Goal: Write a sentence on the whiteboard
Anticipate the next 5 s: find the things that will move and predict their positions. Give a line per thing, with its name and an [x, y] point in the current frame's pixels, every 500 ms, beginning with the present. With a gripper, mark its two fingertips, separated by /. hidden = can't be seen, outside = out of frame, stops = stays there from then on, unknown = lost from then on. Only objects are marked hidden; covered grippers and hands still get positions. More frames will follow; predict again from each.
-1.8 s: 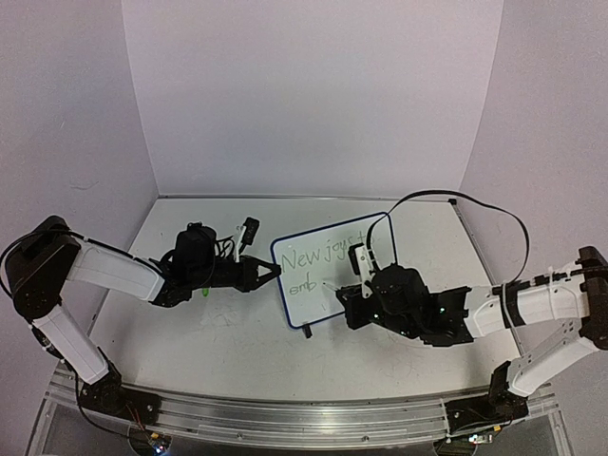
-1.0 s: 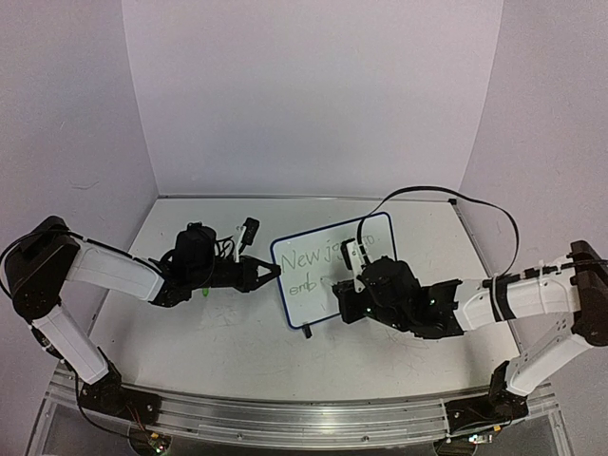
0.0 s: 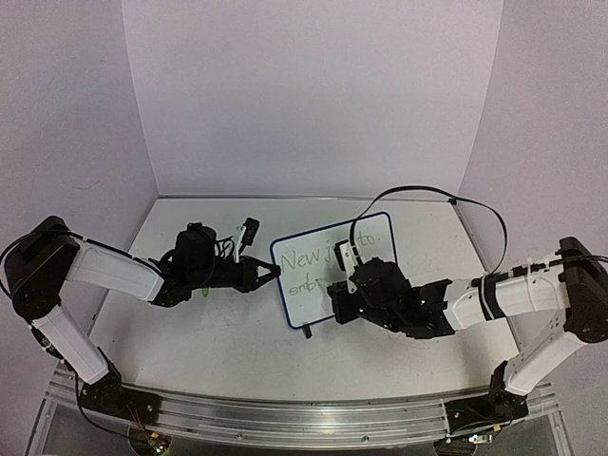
robot's right gripper: [331, 289]/[333, 288] [332, 291]/[334, 291] [333, 299]/[335, 298] [333, 297]/[335, 296] [332, 294]/[334, 293] [334, 292]/[336, 291] [343, 284]/[345, 284] [341, 286]/[343, 285] [336, 289]/[339, 289] stops

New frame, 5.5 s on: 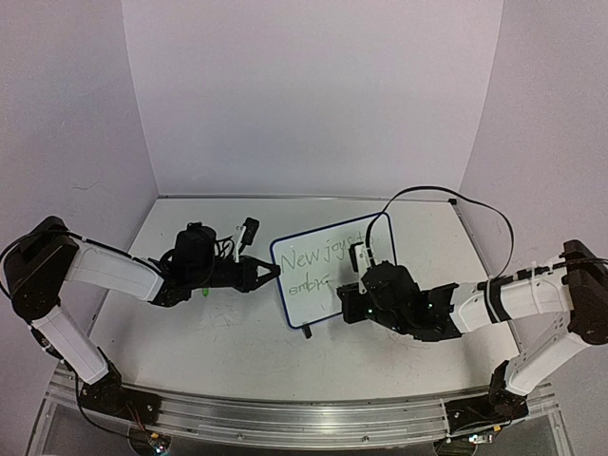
white marker pen: [341, 294] [342, 290] [344, 289] [347, 288] [350, 287] [348, 287] [346, 288] [347, 295] [350, 296] [351, 293] [354, 291]
robot's right gripper: [341, 290]/[343, 290] [342, 285]/[344, 285] [341, 286]/[343, 286] [344, 290]/[346, 289] [351, 280]/[353, 280] [348, 283]/[351, 282] [346, 283]/[348, 282] [345, 290]/[347, 289] [349, 291]/[351, 291] [351, 286]/[353, 286] [353, 285]/[355, 285]

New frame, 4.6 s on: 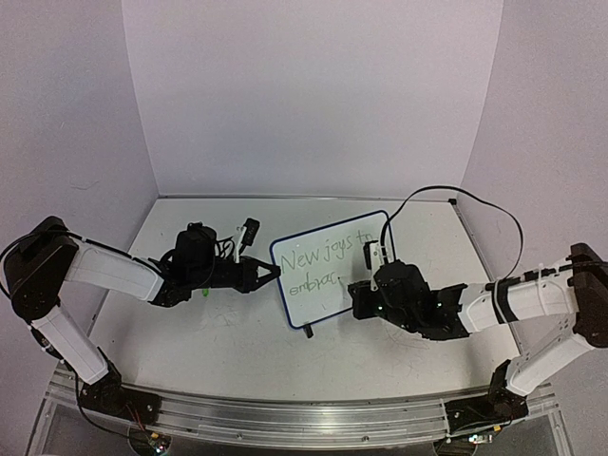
white marker pen: [351, 293] [354, 291] [352, 285] [351, 287] [351, 293] [355, 294] [360, 291] [365, 288] [373, 280] [379, 273] [374, 274]
robot's left gripper: [278, 272]/[278, 272] [278, 272]/[278, 272] [278, 272]/[279, 272] [278, 272]/[279, 272] [278, 272]/[279, 272] [278, 272]/[279, 272] [278, 272]/[279, 273] [278, 272]/[279, 272] [272, 274]/[280, 276] [230, 262]/[252, 262] [189, 292]/[209, 290]
robot's right gripper: [351, 288]/[353, 287] [354, 285]/[356, 284] [353, 281]/[355, 280] [350, 282]/[352, 281] [350, 289]/[352, 289] [355, 289]/[357, 289] [361, 283]/[363, 283] [360, 288]/[362, 287] [386, 264]/[389, 264] [395, 264]/[397, 264] [370, 272]/[373, 271]

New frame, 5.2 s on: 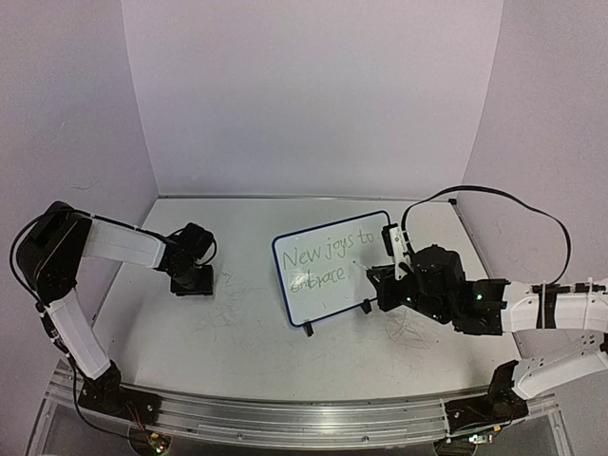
white marker pen: [372, 275] [364, 278] [326, 269] [272, 225] [253, 219] [250, 217] [249, 214] [248, 214] [246, 219] [244, 216] [241, 212]
green marker cap: hidden [202, 288] [215, 241] [223, 198] [222, 186] stops
robot's left gripper: [193, 290]/[210, 289] [200, 284]/[204, 284] [212, 240]/[215, 239] [221, 191]/[221, 188] [218, 180]/[218, 177] [219, 181]/[218, 178] stops
robot's right gripper: [369, 273]/[372, 272] [360, 277]/[363, 276] [324, 269]/[326, 269] [266, 222]/[268, 222] [248, 215]/[250, 215] [246, 215]/[249, 214] [245, 210]/[247, 209] [243, 211]/[246, 210] [242, 216]/[245, 216] [244, 213]/[247, 212] [241, 209]/[244, 208]

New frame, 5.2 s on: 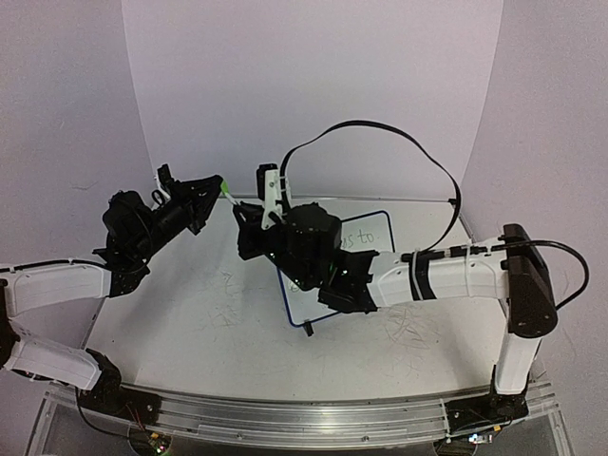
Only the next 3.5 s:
white marker pen: [240, 211] [226, 211] [233, 217] [315, 247] [398, 277] [423, 302] [413, 310] [411, 311]
green marker cap: [223, 187] [212, 189] [221, 197] [303, 231] [384, 266] [412, 291] [405, 293] [404, 294]
robot's left gripper: [221, 182]/[220, 180] [216, 181]/[216, 178] [201, 187]/[201, 184] [211, 197]/[217, 181] [205, 198]/[222, 183] [209, 200]/[228, 186] [187, 178]/[216, 166] [146, 138]/[181, 129]
robot's right gripper: [238, 207]/[241, 207] [226, 200]/[229, 199] [212, 201]/[214, 200] [318, 177]/[320, 176] [433, 249]/[435, 250] [423, 296]/[428, 299] [447, 251]/[468, 266] [564, 142]/[588, 164]

